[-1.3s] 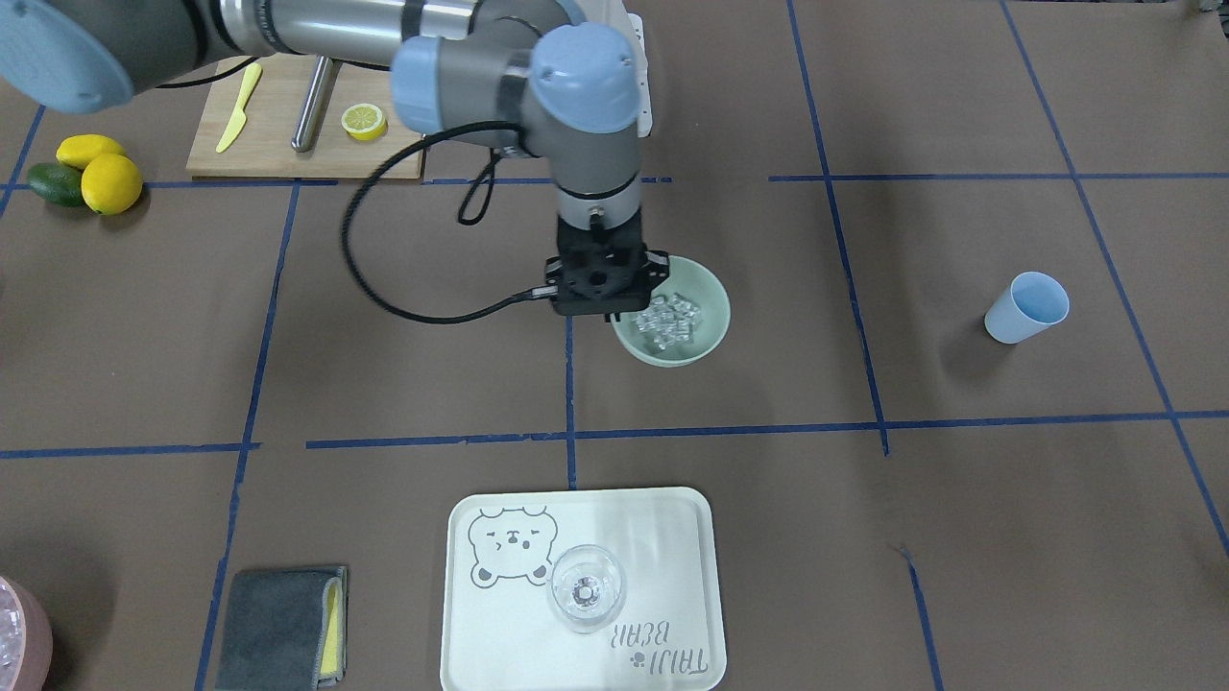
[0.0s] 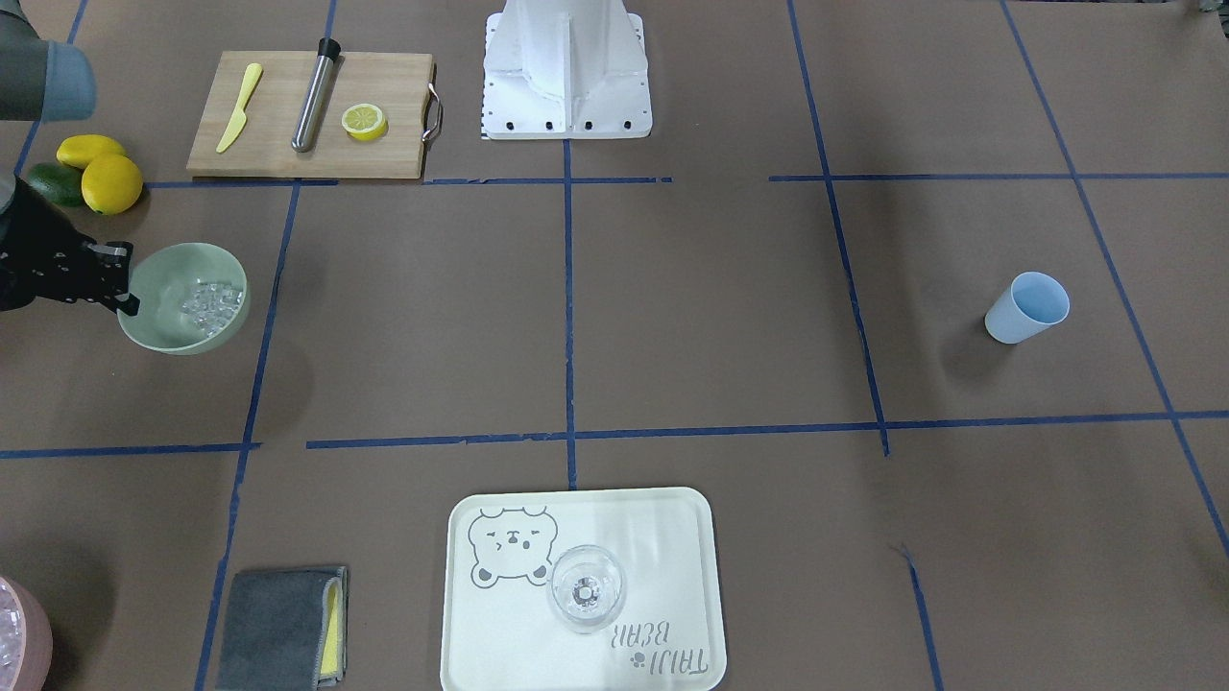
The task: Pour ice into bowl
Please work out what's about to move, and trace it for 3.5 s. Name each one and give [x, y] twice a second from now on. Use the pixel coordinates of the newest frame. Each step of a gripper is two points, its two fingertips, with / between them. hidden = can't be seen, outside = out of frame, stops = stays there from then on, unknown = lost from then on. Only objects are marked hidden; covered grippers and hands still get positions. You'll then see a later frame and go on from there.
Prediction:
green bowl with ice: [182, 299] [145, 308] [139, 313] stops
robot's right gripper: [140, 313]/[137, 314] [99, 319]/[96, 319] [93, 326]/[89, 326] [91, 329]/[46, 338] outside outside outside outside

